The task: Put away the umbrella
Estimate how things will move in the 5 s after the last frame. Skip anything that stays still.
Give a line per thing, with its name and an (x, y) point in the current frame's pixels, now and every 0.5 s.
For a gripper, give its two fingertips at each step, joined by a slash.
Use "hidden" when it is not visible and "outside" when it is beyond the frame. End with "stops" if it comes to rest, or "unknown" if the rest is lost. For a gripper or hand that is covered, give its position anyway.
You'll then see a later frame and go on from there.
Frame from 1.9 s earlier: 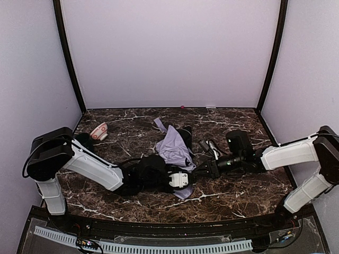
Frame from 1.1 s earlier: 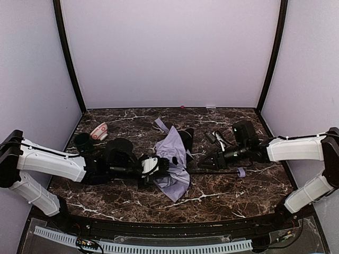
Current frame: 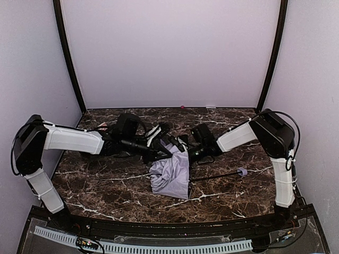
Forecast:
lavender folding umbrella: (183, 169) (182, 169) (182, 169) (182, 169) (182, 169) (182, 170) (182, 172) (183, 174) (185, 178) stops
robot's left gripper: (171, 155)/(171, 155) (164, 169)/(164, 169) (164, 171)/(164, 171) (164, 171)/(164, 171) (165, 172)/(165, 172) (158, 149)/(162, 159) (153, 163)/(154, 179) (160, 181)/(156, 203) (163, 178)/(161, 198) (162, 182)/(162, 192) (162, 182)/(162, 192)
robot's right gripper: (168, 168)/(170, 167) (173, 165)/(174, 165) (181, 160)/(186, 151) (175, 197)/(172, 174) (170, 184)/(169, 170) (170, 186)/(170, 180) (167, 184)/(167, 181) (168, 193)/(168, 191) (168, 193)/(168, 190) (180, 174)/(181, 169) (150, 154)/(157, 147)

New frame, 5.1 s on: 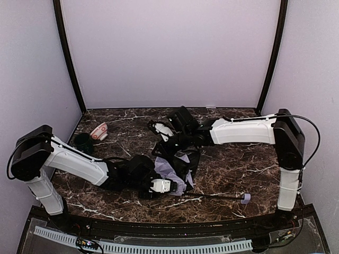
robot's left gripper: (163, 182)/(162, 192) (164, 183)/(163, 191) (166, 187)/(165, 194) (168, 189)/(167, 195) (171, 190)/(170, 194) (171, 191)/(170, 195) (170, 191)/(169, 196) (149, 165)/(152, 185) (160, 178)/(157, 200) (167, 179)/(163, 195) (166, 183)/(164, 191)
robot's right gripper: (152, 154)/(156, 150) (172, 166)/(172, 166) (186, 178)/(186, 178) (185, 177)/(187, 176) (192, 167)/(195, 160) (178, 200)/(179, 181) (175, 195)/(176, 185) (175, 192)/(176, 185) (171, 191)/(171, 187) (171, 194)/(171, 190) (180, 176)/(182, 171)

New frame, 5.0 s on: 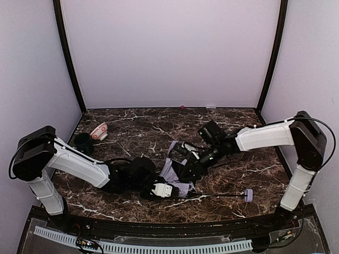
lavender folding umbrella: (188, 180) (188, 180) (188, 183) (189, 186) (190, 189) (193, 186) (193, 186) (193, 186) (189, 185) (179, 184) (178, 188)
robot's left gripper: (166, 183)/(164, 191) (166, 183)/(164, 191) (166, 183)/(164, 191) (167, 186)/(166, 194) (166, 184)/(165, 196) (169, 190)/(168, 195) (171, 190)/(171, 195) (171, 193)/(170, 197) (163, 187)/(161, 204) (150, 167)/(151, 191) (159, 181)/(156, 202)
robot's right gripper: (180, 180)/(181, 175) (162, 157)/(169, 152) (175, 169)/(175, 169) (187, 182)/(187, 182) (185, 185)/(185, 185) (191, 171)/(195, 168) (194, 189)/(198, 177) (186, 201)/(190, 178) (181, 194)/(181, 190) (172, 195)/(172, 191) (167, 198)/(168, 196)

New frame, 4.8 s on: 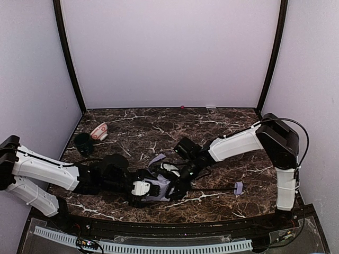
lavender folding umbrella: (176, 187) (181, 189) (186, 189) (186, 189) (186, 189) (186, 188) (186, 187) (186, 184) (184, 188) (186, 190) (188, 192)
robot's left gripper: (157, 180)/(154, 203) (165, 182)/(162, 201) (168, 188)/(166, 198) (170, 189)/(169, 196) (170, 190)/(169, 197) (169, 191)/(168, 197) (156, 180)/(157, 197) (156, 173)/(155, 197) (166, 179)/(162, 200) (170, 186)/(168, 196) (171, 190)/(168, 199)
robot's right gripper: (168, 198)/(168, 196) (172, 197)/(173, 194) (188, 180)/(192, 174) (183, 191)/(186, 177) (173, 200)/(175, 183) (172, 199)/(174, 183) (175, 193)/(176, 187) (171, 191)/(172, 187) (169, 195)/(170, 192) (174, 191)/(176, 187) (191, 164)/(195, 158)

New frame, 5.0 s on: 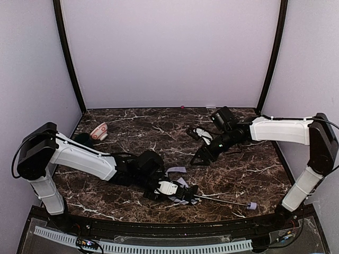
lavender folding umbrella: (188, 193) (189, 194) (189, 195) (189, 195) (189, 195) (189, 187) (193, 185) (193, 176) (197, 172) (195, 172) (190, 168)
robot's left gripper: (171, 191)/(168, 200) (173, 193)/(169, 201) (173, 193)/(169, 201) (173, 193)/(169, 201) (172, 193)/(169, 201) (171, 184)/(168, 193) (178, 183)/(175, 191) (177, 177)/(177, 185) (180, 174)/(180, 181) (176, 172)/(177, 180) (172, 169)/(170, 178)
robot's right gripper: (191, 163)/(196, 157) (173, 179)/(176, 164) (173, 179)/(175, 165) (173, 175)/(174, 158) (176, 168)/(176, 168) (189, 161)/(189, 161) (194, 157)/(194, 157) (191, 156)/(191, 156) (198, 164)/(198, 164) (196, 161)/(196, 161) (198, 157)/(198, 157)

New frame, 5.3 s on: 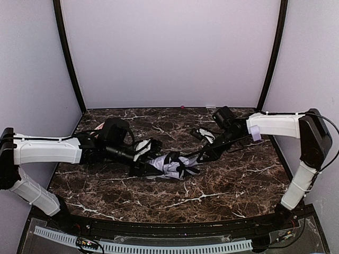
lavender folding umbrella: (185, 161) (176, 144) (171, 138) (172, 131) (177, 139) (186, 156) (194, 174) (190, 189) (188, 196) (187, 198) (185, 199)
robot's left gripper: (163, 164)/(162, 172) (157, 148)/(159, 155) (153, 142)/(157, 149) (153, 135)/(156, 142) (154, 133)/(157, 140) (160, 148)/(159, 157) (176, 176)/(174, 184) (171, 193)/(169, 200) (171, 196)/(169, 202) (170, 198)/(168, 203) (169, 201)/(167, 204)
robot's right gripper: (198, 162)/(199, 160) (201, 164)/(205, 160) (179, 179)/(184, 167) (166, 181)/(172, 168) (167, 172)/(167, 171) (182, 140)/(182, 140) (182, 145)/(182, 145) (181, 161)/(181, 160) (186, 149)/(190, 141) (192, 176)/(197, 161) (182, 210)/(184, 187)

